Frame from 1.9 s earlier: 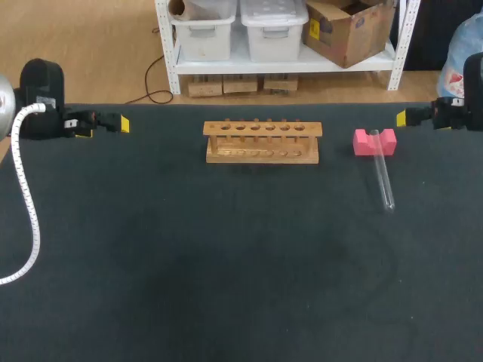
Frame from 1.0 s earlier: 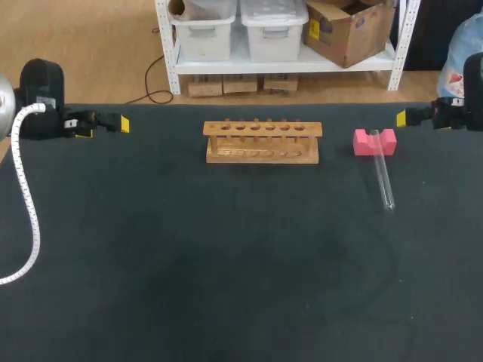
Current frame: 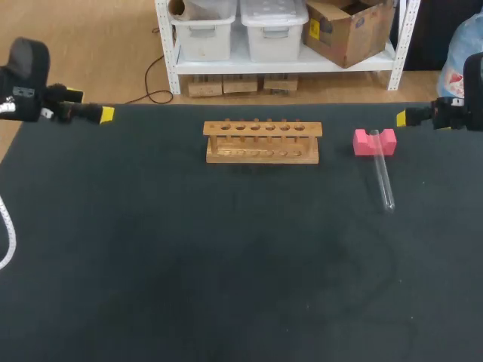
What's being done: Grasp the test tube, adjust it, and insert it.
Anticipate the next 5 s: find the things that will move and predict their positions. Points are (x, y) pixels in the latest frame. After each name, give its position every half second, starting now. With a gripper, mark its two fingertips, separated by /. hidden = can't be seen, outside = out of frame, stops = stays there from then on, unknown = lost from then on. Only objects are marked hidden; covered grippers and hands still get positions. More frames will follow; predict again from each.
robot's left gripper: (82, 98)/(109, 114) (101, 102)/(110, 133) (123, 97)/(126, 130) (132, 97)/(135, 129) stops
robot's right gripper: (401, 121)/(435, 123) (401, 121)/(435, 123) (401, 121)/(435, 123) (401, 121)/(435, 123) (403, 120)/(438, 120) (379, 128)/(416, 125) (371, 142)/(412, 137) (364, 151)/(407, 143) (361, 156)/(406, 152) (361, 159)/(405, 154) (362, 166)/(404, 160)

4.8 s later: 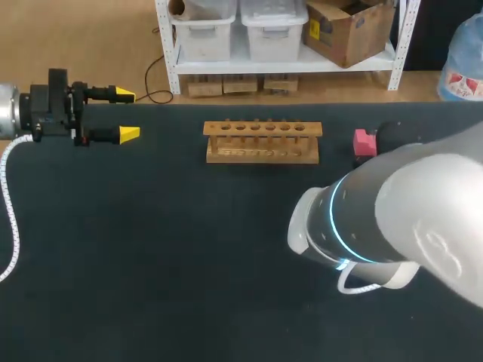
robot's right gripper: (363, 163)/(406, 157) (365, 165)/(402, 160) (374, 170)/(397, 167) (377, 171)/(390, 169) (377, 172)/(386, 170) (380, 171)/(389, 170) (368, 175)/(394, 170) (373, 176)/(389, 172) (378, 176)/(387, 174) (378, 176)/(387, 174) (372, 178)/(396, 170)

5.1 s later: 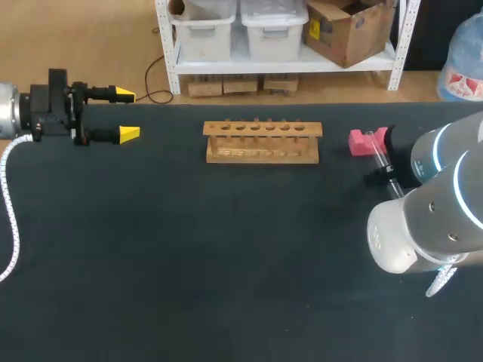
clear glass test tube: (388, 170) (386, 170) (387, 169) (389, 168) (392, 165) (387, 155) (375, 145) (362, 145) (348, 145) (324, 148) (302, 150)
robot's right gripper: (370, 179)/(399, 169) (374, 177)/(389, 171) (377, 177)/(387, 173) (381, 174)/(390, 172) (384, 172)/(392, 171) (384, 160)/(393, 160) (368, 147)/(378, 149) (360, 151)/(371, 152) (346, 153)/(357, 154) (319, 154)/(329, 154) (295, 155)/(305, 155)

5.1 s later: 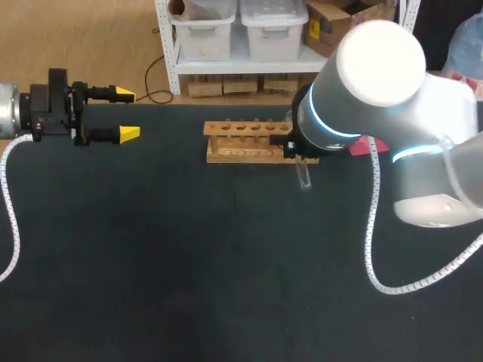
clear glass test tube: (298, 150) (296, 155) (294, 160) (292, 165) (293, 163) (296, 151) (303, 126) (303, 102) (304, 79) (304, 55) (298, 61)
robot's right gripper: (293, 156)/(303, 156) (291, 160)/(301, 160) (288, 166)/(298, 166) (287, 170)/(296, 170) (287, 170)/(296, 169) (290, 159)/(300, 158) (297, 132)/(307, 132) (299, 108)/(309, 106) (298, 77)/(307, 75) (294, 61)/(303, 59) (284, 62)/(294, 62)

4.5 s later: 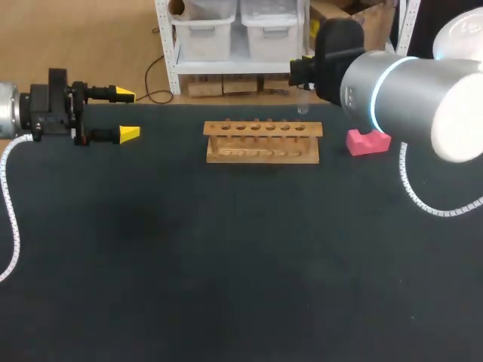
clear glass test tube: (304, 55) (298, 61) (292, 67) (285, 72) (286, 75) (286, 78) (285, 80) (288, 86) (289, 95) (289, 104) (287, 110)
robot's right gripper: (294, 61)/(303, 59) (284, 62)/(294, 62) (275, 68)/(285, 68) (276, 77)/(286, 76) (276, 78)/(285, 77) (280, 80)/(290, 79) (280, 82)/(290, 82) (283, 88)/(292, 88) (281, 100)/(291, 100) (283, 107)/(292, 107) (280, 110)/(290, 111)

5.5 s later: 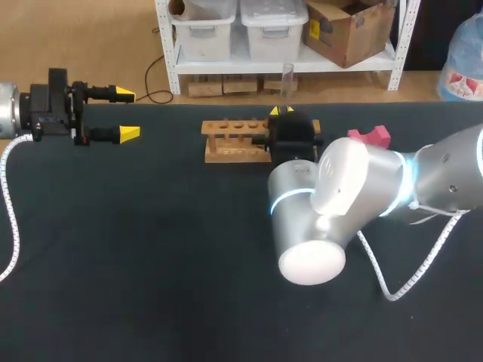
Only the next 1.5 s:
robot's right gripper: (278, 109)/(288, 109) (278, 111)/(287, 111) (275, 112)/(286, 111) (261, 113)/(300, 112)

